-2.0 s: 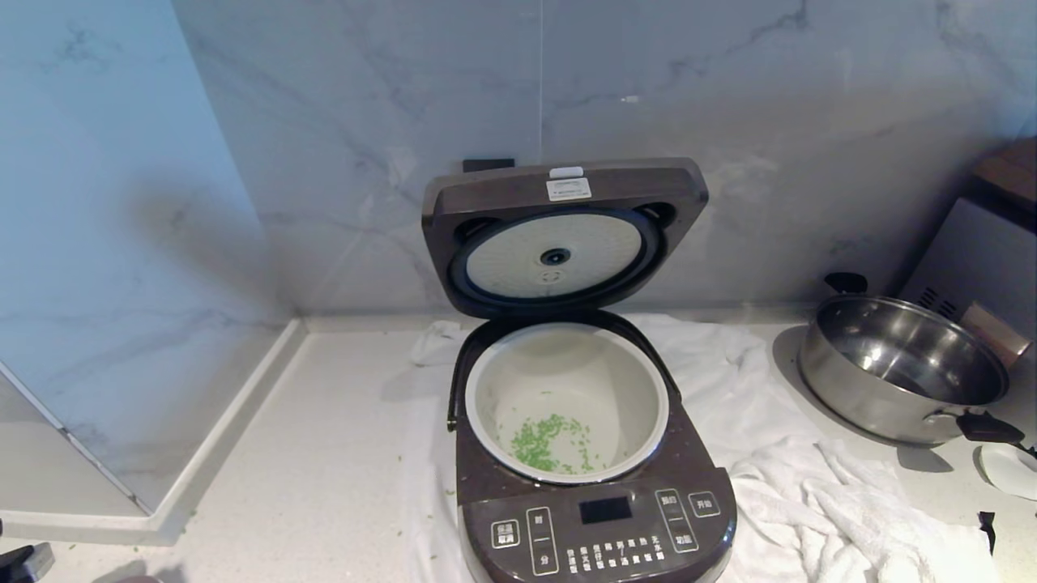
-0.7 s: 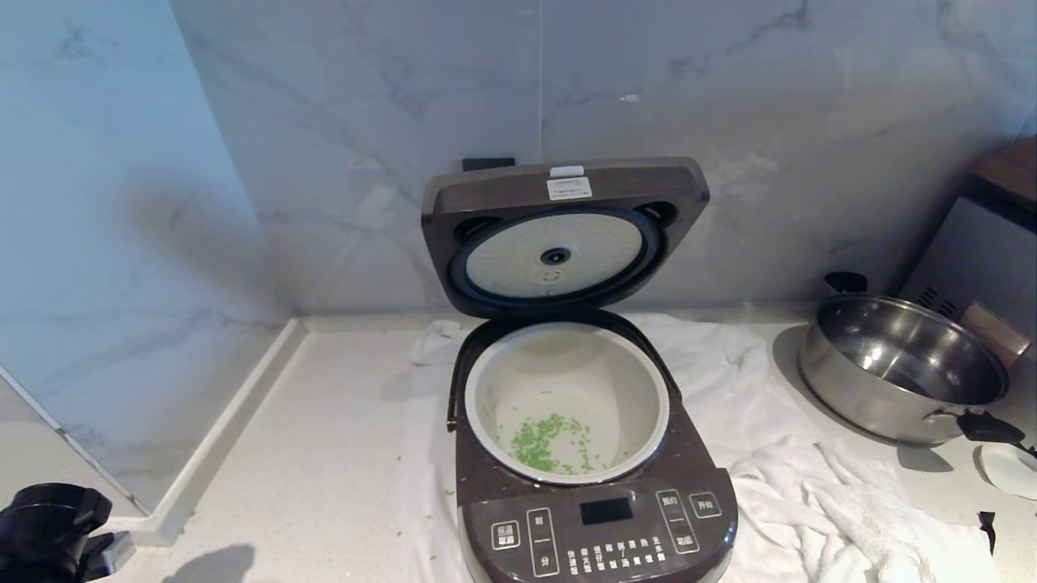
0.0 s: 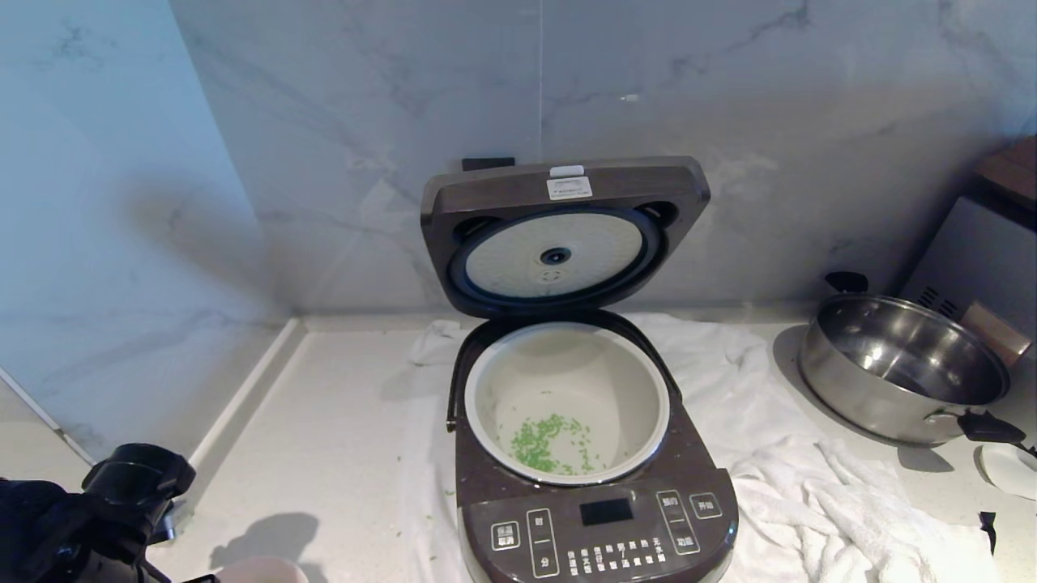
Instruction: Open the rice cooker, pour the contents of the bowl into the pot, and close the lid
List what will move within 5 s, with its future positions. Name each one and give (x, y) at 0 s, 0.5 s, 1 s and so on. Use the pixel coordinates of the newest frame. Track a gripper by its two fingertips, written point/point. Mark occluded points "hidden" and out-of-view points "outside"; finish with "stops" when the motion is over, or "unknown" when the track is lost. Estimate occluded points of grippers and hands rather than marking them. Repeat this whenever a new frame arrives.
pink bowl: (259, 580) (285, 571) (307, 551) (329, 509) (349, 460) (357, 423) (362, 393) (356, 384) (352, 381) stops
robot's left gripper: outside outside outside (282, 524)/(286, 523) (307, 476)/(311, 475) (320, 435)/(324, 434) (319, 410)/(323, 409) (309, 400)/(313, 399) (309, 399)/(313, 398) (304, 398)/(308, 397) (300, 397)/(304, 396)
robot's right gripper: outside outside outside outside outside outside outside outside outside outside (796, 281)/(795, 282)

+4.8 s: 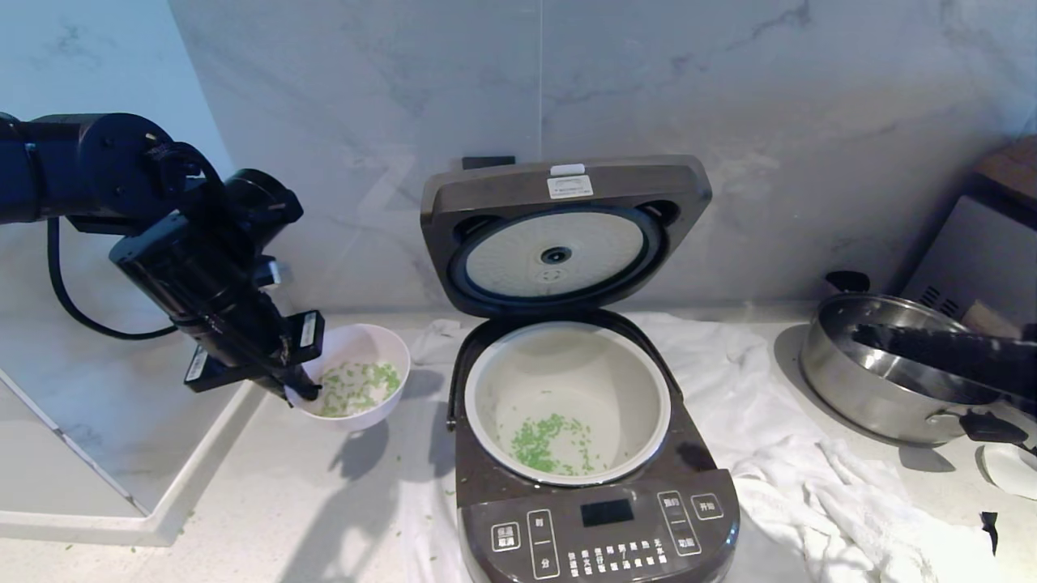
pink bowl: (348, 377) (348, 383) (347, 388) (353, 393) (349, 394) (346, 398) (360, 400) (386, 399) (409, 398) (427, 397) (444, 396)
brown rice cooker lid: (561, 236) (561, 236) (561, 236) (561, 236) (558, 228) (554, 216) stops
robot's left gripper: (302, 397)/(306, 396) (298, 402)/(302, 400) (299, 408)/(303, 407) (304, 412)/(308, 410) (300, 413)/(304, 412) (296, 418)/(300, 417) (312, 420)/(316, 419) (331, 421)/(335, 420) (371, 418)/(375, 417) (401, 403)/(405, 402) (403, 408)/(408, 407)
robot's right gripper: (859, 335)/(859, 335) (735, 261)/(735, 262) (703, 235)/(703, 236) (698, 283)/(698, 284) (645, 228)/(645, 228) (632, 205)/(633, 206) (643, 195)/(643, 196) (645, 194)/(645, 195) (723, 265)/(723, 266) (876, 392)/(877, 392) outside

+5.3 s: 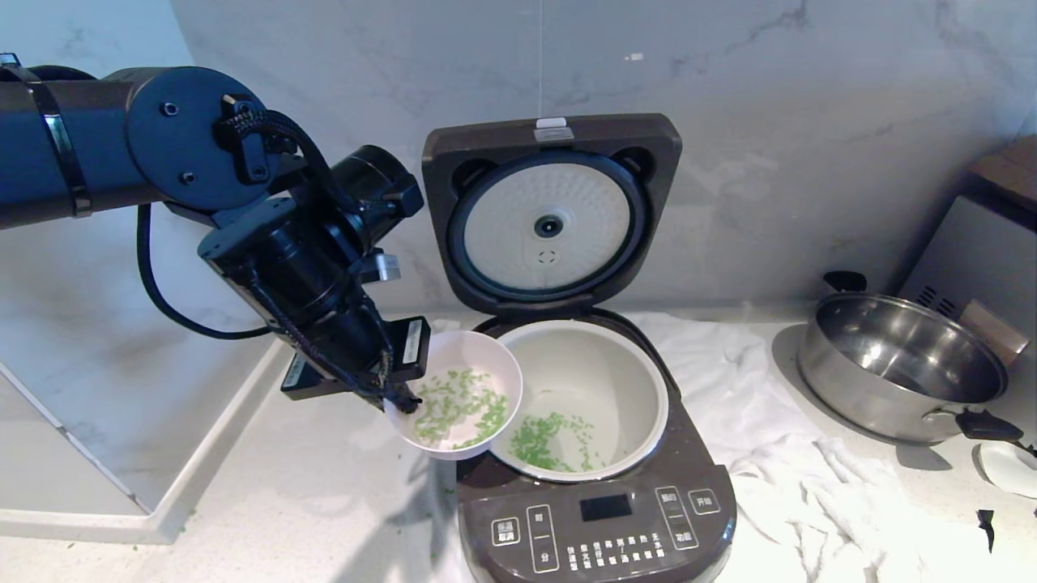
pink bowl: (454, 395) (459, 399) (475, 400) (479, 396) (485, 394) (514, 383) (562, 355) (582, 337) (582, 334) (581, 292) (577, 271)
robot's left gripper: (401, 408)/(405, 407) (405, 412)/(409, 412) (423, 410)/(427, 409) (425, 407)/(430, 406) (428, 405)/(432, 404) (455, 394)/(459, 394) (514, 372)/(517, 371) (538, 354)/(542, 352) (546, 351)/(549, 350) (551, 299)/(554, 298) (544, 287)/(546, 285)

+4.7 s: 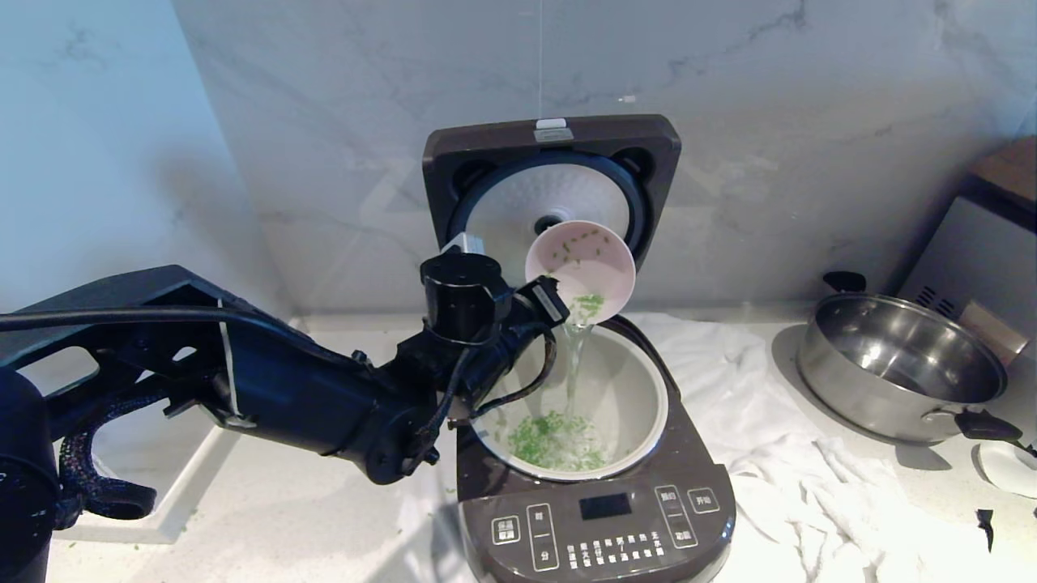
pink bowl: (580, 274) (576, 269) (572, 264) (568, 264) (574, 272) (576, 271) (571, 256) (571, 273) (527, 299) (460, 323) (373, 395)
robot's left gripper: (547, 286)/(550, 284) (543, 286)/(546, 284) (541, 279)/(544, 278) (536, 270)/(538, 268) (549, 291)/(552, 290) (542, 275)/(545, 275) (522, 258)/(525, 259) (523, 252)/(526, 252) (505, 273)/(508, 273) (419, 306)/(423, 306) (326, 403)/(329, 403)

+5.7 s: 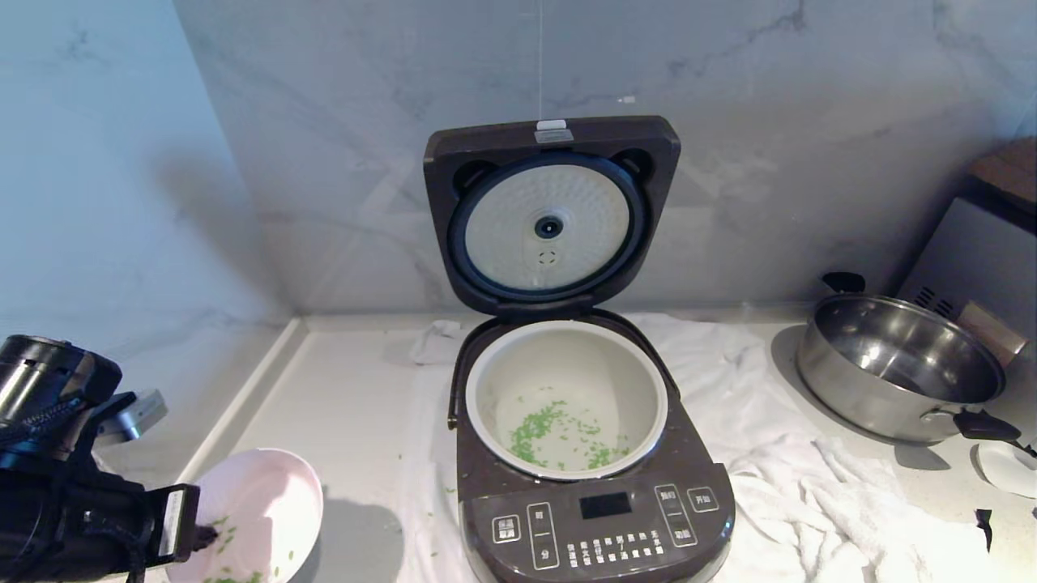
pink bowl: (243, 525) (205, 550) (167, 575) stops
robot's left gripper: (202, 541)/(206, 540) outside outside outside outside outside outside outside (194, 575)/(196, 575) (199, 579)/outside outside

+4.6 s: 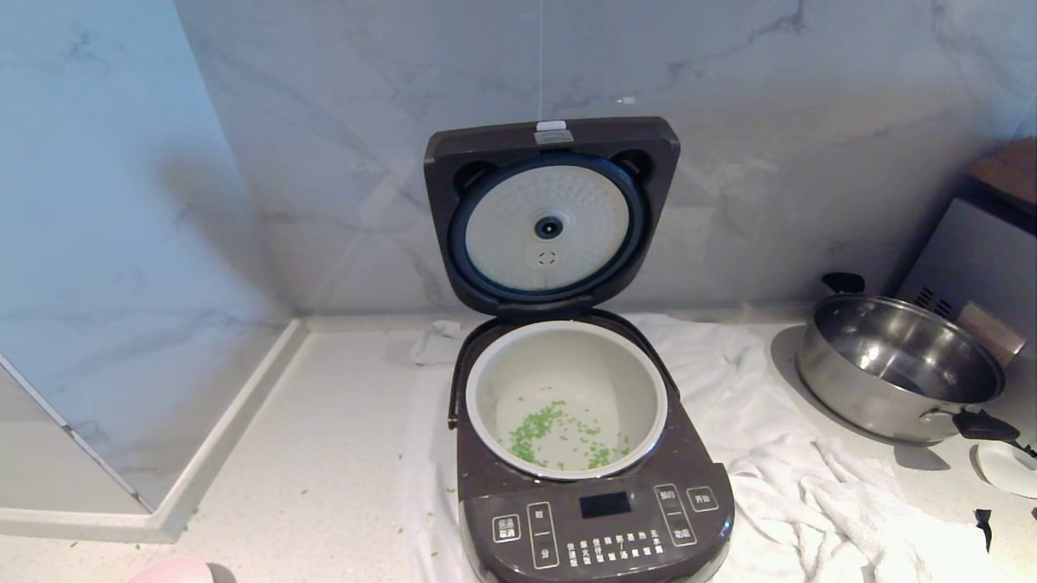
pink bowl: (167, 578) (167, 578) (167, 578) (168, 577) (193, 547) (220, 523) (321, 488) (468, 449) (539, 446) (606, 444) (606, 444)
brown rice cooker lid: (551, 212) (551, 212) (550, 212) (550, 211) (544, 197) (558, 188) (683, 195) (865, 217) (944, 250) (1018, 282) (1018, 282)

